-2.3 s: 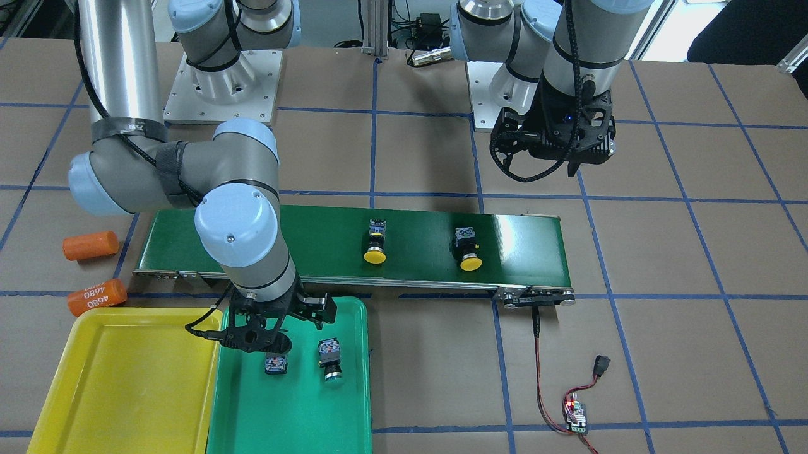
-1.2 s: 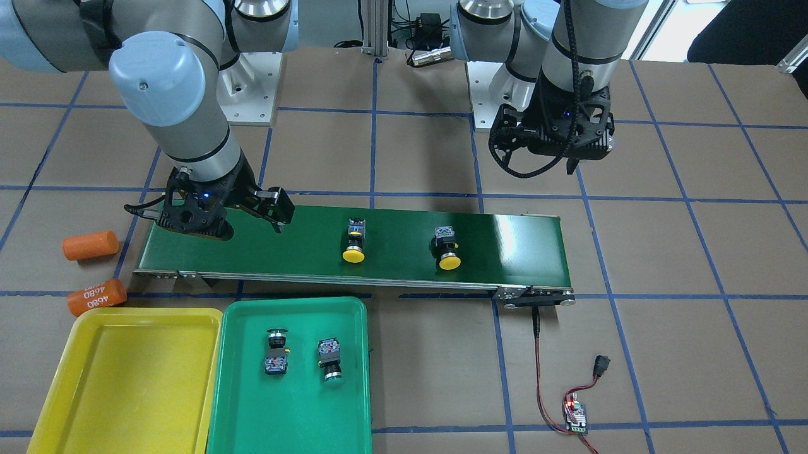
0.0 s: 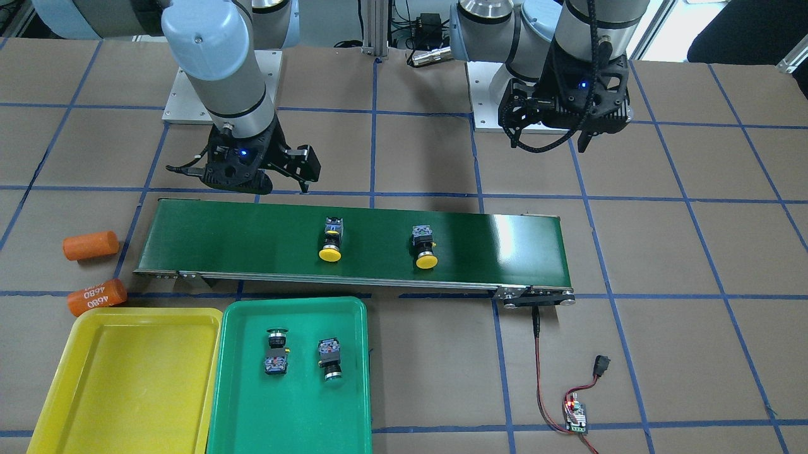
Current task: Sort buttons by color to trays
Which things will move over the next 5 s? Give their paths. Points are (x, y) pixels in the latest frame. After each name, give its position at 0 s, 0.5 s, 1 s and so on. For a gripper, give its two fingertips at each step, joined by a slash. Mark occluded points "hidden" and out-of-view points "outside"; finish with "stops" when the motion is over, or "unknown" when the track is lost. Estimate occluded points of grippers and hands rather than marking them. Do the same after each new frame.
yellow push button: (331, 240) (323, 240) (314, 240) (285, 251) (239, 270) (193, 288) (165, 309) (142, 331) (119, 352) stops
yellow push button: (424, 247) (415, 247) (406, 246) (397, 246) (388, 245) (379, 245) (370, 245) (361, 245) (352, 245) (346, 244) (335, 243)
robot's left gripper: (576, 151)/(515, 146) (573, 140)/(513, 138) (566, 151)/(507, 144) (585, 164)/(527, 158) (584, 176)/(527, 173) (582, 177)/(525, 175) (582, 178)/(525, 176) (583, 178)/(526, 176) (584, 175)/(527, 172) (588, 169)/(529, 166) (596, 166)/(537, 165)
robot's right gripper: (303, 187)/(253, 181) (327, 215)/(278, 210) (330, 229)/(284, 224) (322, 233)/(290, 229) (304, 236)/(287, 234) (228, 275)/(209, 272) (148, 322)/(129, 319) (131, 335)/(111, 332) (148, 314)/(93, 309) (188, 233)/(131, 231) (253, 182)/(199, 186)

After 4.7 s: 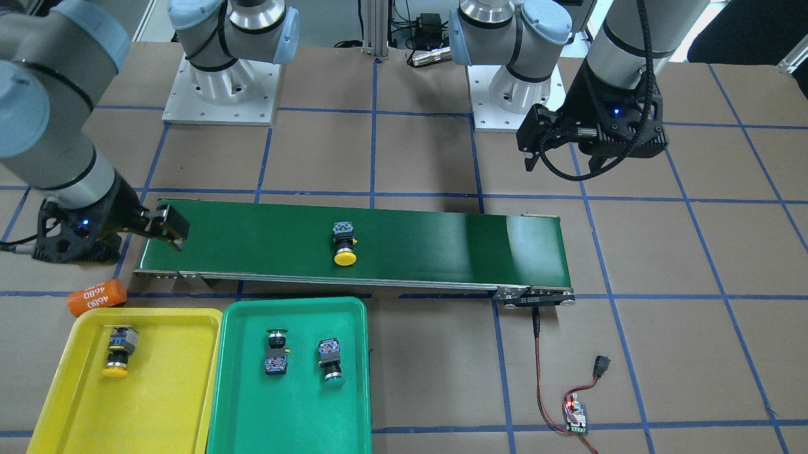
yellow push button: (343, 243) (331, 243) (320, 242) (313, 242) (303, 242) (291, 243) (254, 268) (191, 316) (147, 352) (145, 357) (144, 359)
robot's left gripper: (589, 168)/(531, 165) (598, 165)/(539, 164) (595, 170)/(537, 169) (589, 161)/(531, 159) (588, 144)/(530, 143) (589, 156)/(531, 155) (587, 159)/(530, 159) stops
robot's right gripper: (210, 206)/(154, 206) (267, 180)/(215, 184) (305, 198)/(256, 204) (318, 213)/(271, 218) (319, 223)/(274, 228) (310, 230)/(276, 233) (281, 246)/(260, 247) (212, 310)/(189, 307) (170, 340)/(147, 337) (168, 339)/(130, 333) (169, 256)/(112, 248)

